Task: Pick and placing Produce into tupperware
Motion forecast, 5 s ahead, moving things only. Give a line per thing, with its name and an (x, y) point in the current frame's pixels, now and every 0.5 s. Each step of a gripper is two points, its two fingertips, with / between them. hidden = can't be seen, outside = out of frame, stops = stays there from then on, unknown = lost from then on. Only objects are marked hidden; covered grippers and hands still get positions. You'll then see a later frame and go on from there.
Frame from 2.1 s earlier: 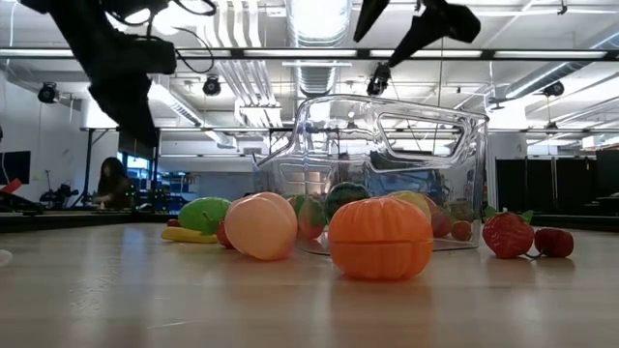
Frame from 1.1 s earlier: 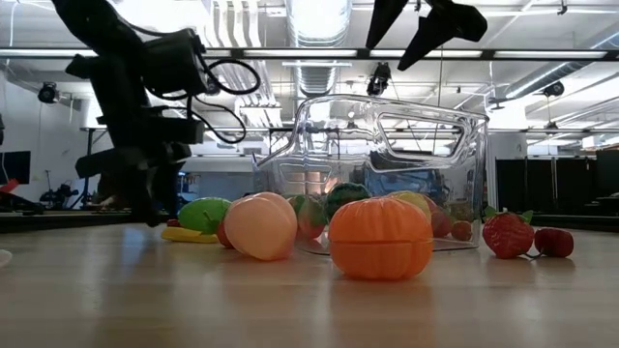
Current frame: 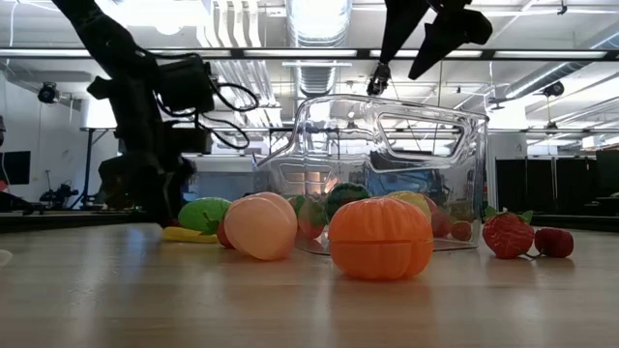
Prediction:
robot's left gripper: (178, 225)/(169, 229) (179, 228)/(171, 232) (181, 223)/(178, 224) (268, 84)/(267, 81) (299, 132)/(302, 127) (284, 122)/(292, 106) (245, 142)/(251, 127) (242, 132)/(245, 114) (242, 120)/(244, 99) (239, 126)/(241, 106) (239, 126)/(241, 107)
robot's right gripper: (385, 65)/(411, 78) (386, 66)/(411, 79) (386, 66)/(411, 79) (384, 64)/(411, 79) (389, 44)/(419, 61) (457, 73)/(488, 82) (603, 75)/(613, 94) outside (616, 201)/outside (572, 200)/(556, 196) (587, 229)/(548, 215)

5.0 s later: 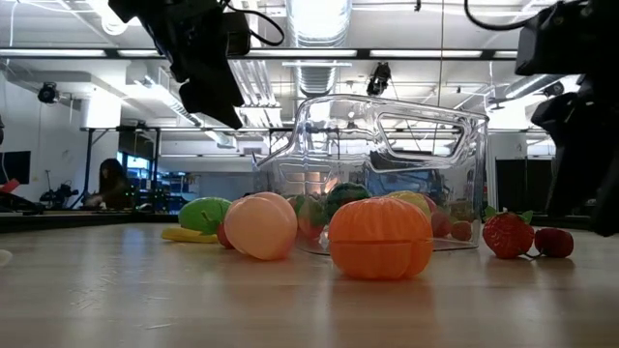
dark red toy cherries: (553, 243) (553, 243) (553, 243) (553, 243) (552, 243) (514, 211) (453, 157) (391, 104) (358, 164) hidden hidden
robot's left gripper: (239, 126)/(241, 107) (239, 126)/(241, 107) (240, 126)/(241, 106) (243, 126)/(245, 107) (240, 130)/(243, 110) (240, 129)/(243, 110) (242, 129)/(245, 109) (232, 143)/(234, 124) (201, 169)/(198, 149) (208, 165)/(207, 146) (221, 160)/(223, 143)
robot's right gripper: (587, 229)/(548, 215) (566, 233)/(539, 221) (571, 255)/(545, 242) (560, 255)/(538, 244) (553, 252)/(541, 246) (547, 229)/(540, 226) (506, 93)/(505, 98) (396, 82)/(402, 87) (344, 77)/(367, 94) (331, 49)/(363, 71) (421, 91)/(453, 98)

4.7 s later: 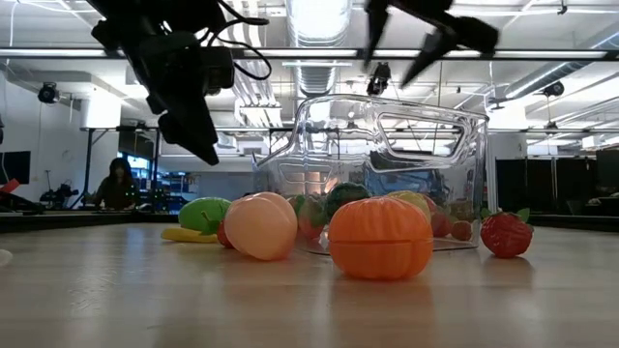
red toy apple: (420, 213) (420, 213) (420, 213) (420, 213) (420, 213) (420, 213) (420, 213) (420, 213) (420, 213) (420, 213) (383, 135)
robot's left gripper: (216, 161)/(216, 144) (224, 159)/(226, 141) (231, 164)/(241, 152) (234, 166)/(250, 156) stops
robot's right gripper: (370, 73)/(404, 87) (443, 112)/(475, 118) (434, 157)/(457, 165) (424, 196)/(433, 195) (423, 202)/(427, 198) (420, 204)/(419, 194) (418, 216)/(416, 207) (415, 221)/(412, 210) (412, 220)/(415, 212) (409, 216)/(414, 211) (358, 93)/(376, 113)

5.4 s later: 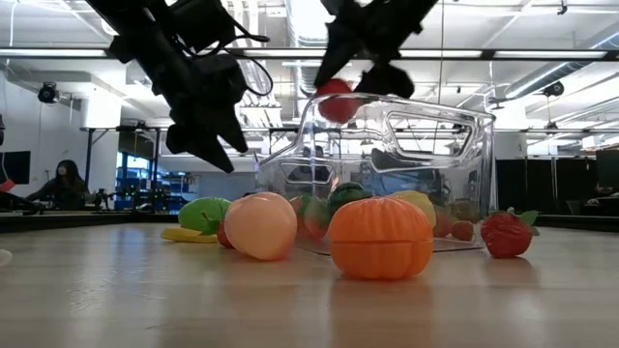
red toy apple: (337, 101) (292, 205) (311, 207) stops
robot's left gripper: (230, 170)/(242, 153) (197, 181)/(203, 165) (205, 167)/(209, 147) (203, 161)/(205, 141) (213, 162)/(198, 157) (209, 200)/(206, 202) (215, 189)/(220, 188) (206, 194)/(218, 190) (208, 200)/(215, 203) (212, 215)/(225, 220) (215, 225)/(219, 234)
robot's right gripper: (316, 89)/(340, 112) (290, 83)/(329, 106) (369, 58)/(420, 67) (401, 51)/(464, 63) (405, 54)/(465, 64) (429, 91)/(483, 89) (465, 96)/(510, 92) (493, 108)/(540, 115) (482, 125)/(528, 130) stops

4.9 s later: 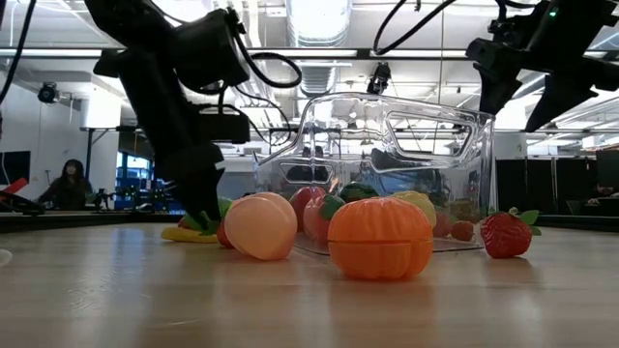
green toy lime: (212, 216) (219, 206) (257, 113) (298, 96) (318, 136) (321, 179) (324, 215) stops
robot's left gripper: (212, 225)/(218, 235) (218, 213)/(223, 218) (253, 94)/(257, 91) (306, 133)/(312, 122) (313, 141)/(323, 124) (311, 144)/(328, 122) (290, 73)/(306, 53) (267, 73)/(282, 57) (259, 87)/(275, 79) (254, 92)/(268, 89) (249, 99)/(261, 102)
robot's right gripper: (480, 126)/(525, 130) (477, 125)/(523, 131) (466, 118)/(513, 128) (454, 115)/(501, 130) (452, 115)/(499, 131) (448, 113)/(493, 128) (428, 135)/(477, 150) (391, 182)/(437, 194) (364, 186)/(407, 196) (374, 199)/(419, 203) (374, 212)/(418, 218)

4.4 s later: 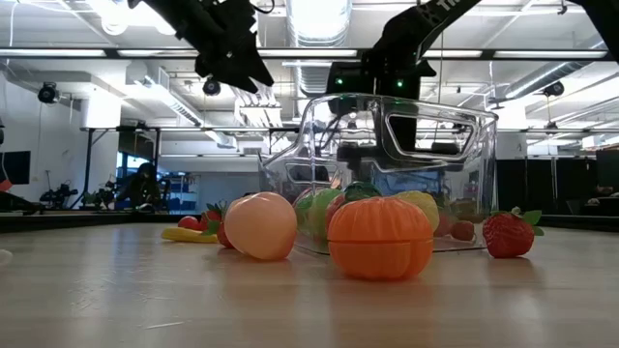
round red toy fruit: hidden hidden hidden hidden hidden hidden (363, 162) (335, 93) (347, 140) (366, 207) (366, 207)
robot's left gripper: (256, 91)/(270, 85) (248, 99)/(261, 101) (249, 101)/(259, 106) (249, 109)/(258, 116) (250, 108)/(260, 114) (250, 108)/(260, 114) (248, 109)/(261, 113) (236, 124)/(253, 124) (221, 142)/(244, 133) (217, 148)/(239, 139) (180, 190)/(196, 183)
robot's right gripper: (371, 199)/(416, 203) (373, 209)/(417, 215) (371, 211)/(414, 218) (373, 216)/(411, 222) (377, 217)/(407, 221) (369, 211)/(399, 214) (355, 169)/(385, 175) (306, 79)/(325, 103) (356, 112)/(375, 126) stops

